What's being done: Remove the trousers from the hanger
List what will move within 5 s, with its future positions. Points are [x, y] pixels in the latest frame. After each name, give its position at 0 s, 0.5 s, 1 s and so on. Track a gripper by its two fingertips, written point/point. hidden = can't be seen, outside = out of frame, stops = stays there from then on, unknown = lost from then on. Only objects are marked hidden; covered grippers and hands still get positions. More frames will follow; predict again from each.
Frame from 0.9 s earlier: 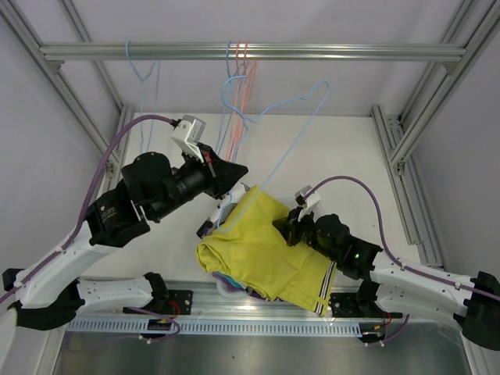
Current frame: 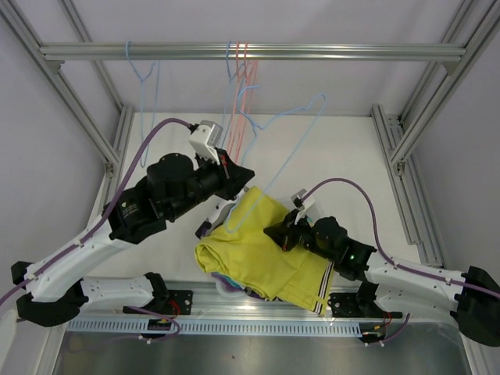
light blue wire hanger: [273, 151] [277, 152] [279, 152] [285, 143] [288, 123] [292, 100] [292, 99] [291, 103] stops
left gripper: [254, 172]/[253, 176] [259, 173]/[257, 176] [261, 172]/[260, 176] [270, 173]/[268, 176] [284, 149]/[282, 153] [295, 124]/[292, 128] [298, 124]/[295, 127] [297, 144]/[287, 146] [264, 156]/[251, 172] [228, 168]/[219, 196] [216, 184]/[210, 213]
right gripper: [263, 229]/[265, 232] [254, 239]/[256, 242] [241, 238]/[242, 241] [257, 226]/[258, 229] [278, 228]/[279, 231] [281, 236]/[282, 239] [280, 240]/[281, 243] [279, 239]/[276, 247] [262, 234]/[253, 248] [237, 228]/[227, 247] [221, 213]/[223, 240]

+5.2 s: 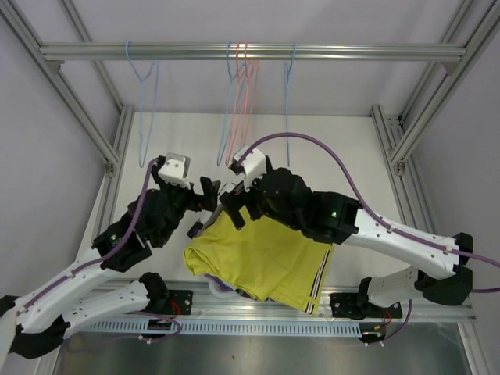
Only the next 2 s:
left gripper: [219, 181]/[213, 210] [202, 164]/[201, 192] [192, 165]/[191, 192] stops
right gripper: [221, 197]/[238, 228] [288, 184]/[298, 212] [327, 187]/[328, 216] [326, 189]/[328, 218] [317, 189]/[320, 217]

